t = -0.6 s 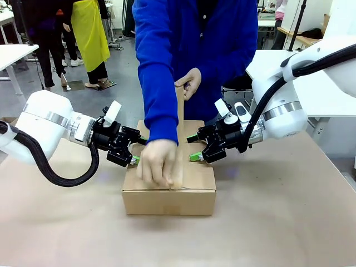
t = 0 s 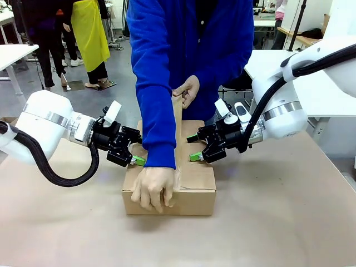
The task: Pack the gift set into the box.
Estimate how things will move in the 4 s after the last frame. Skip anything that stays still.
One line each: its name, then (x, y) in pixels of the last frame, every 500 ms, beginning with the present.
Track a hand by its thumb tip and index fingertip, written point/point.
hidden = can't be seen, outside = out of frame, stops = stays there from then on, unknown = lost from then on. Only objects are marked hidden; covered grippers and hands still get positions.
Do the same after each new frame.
brown packing tape strip: (174, 149) (173, 148) (173, 148) (173, 148) (172, 149) (173, 151) (173, 157) stops
hand on the left: (169, 205)/(161, 212) (180, 190)/(168, 210) (191, 174)/(175, 208) (191, 151)/(179, 181) (189, 130)/(178, 156) (189, 118)/(177, 142) (186, 114)/(180, 134) (179, 108)/(179, 122) (170, 122)/(171, 132)
hand on the right: (173, 93)/(179, 100) (173, 94)/(179, 100) (173, 94)/(179, 100) (172, 96)/(178, 100) (171, 93)/(178, 99) (174, 98)/(178, 104) (179, 109)/(180, 116) (181, 109)/(183, 114) (200, 111)/(195, 110)

